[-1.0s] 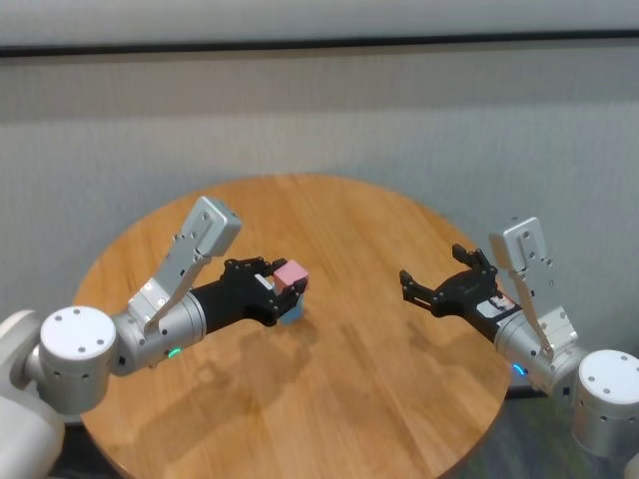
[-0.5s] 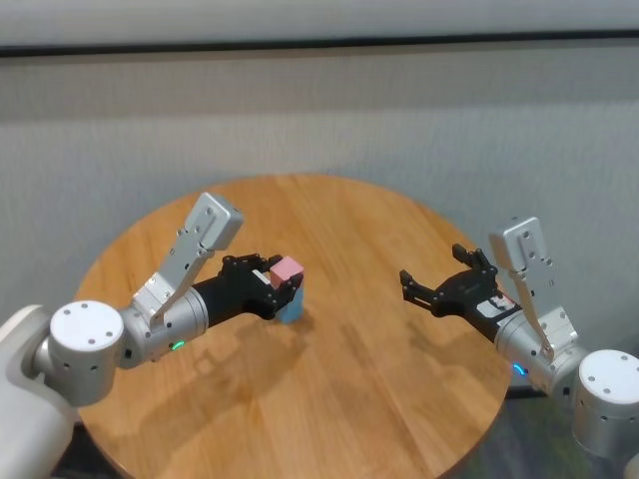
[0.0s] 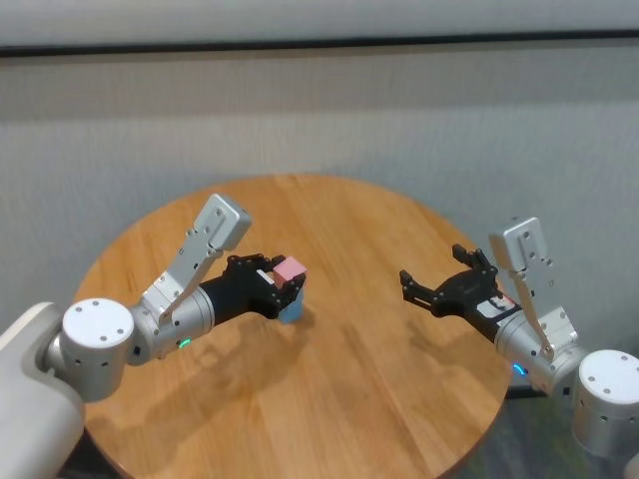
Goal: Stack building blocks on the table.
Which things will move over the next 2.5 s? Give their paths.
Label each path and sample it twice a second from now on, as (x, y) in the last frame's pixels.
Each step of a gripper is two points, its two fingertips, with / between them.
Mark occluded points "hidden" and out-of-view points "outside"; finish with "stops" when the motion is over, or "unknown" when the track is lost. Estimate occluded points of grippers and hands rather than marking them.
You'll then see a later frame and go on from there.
robot's left gripper: (284, 252)/(300, 267) (283, 251)/(300, 265) (279, 244)/(301, 264) (256, 219)/(292, 250) (199, 201)/(245, 237) (176, 203)/(223, 239)

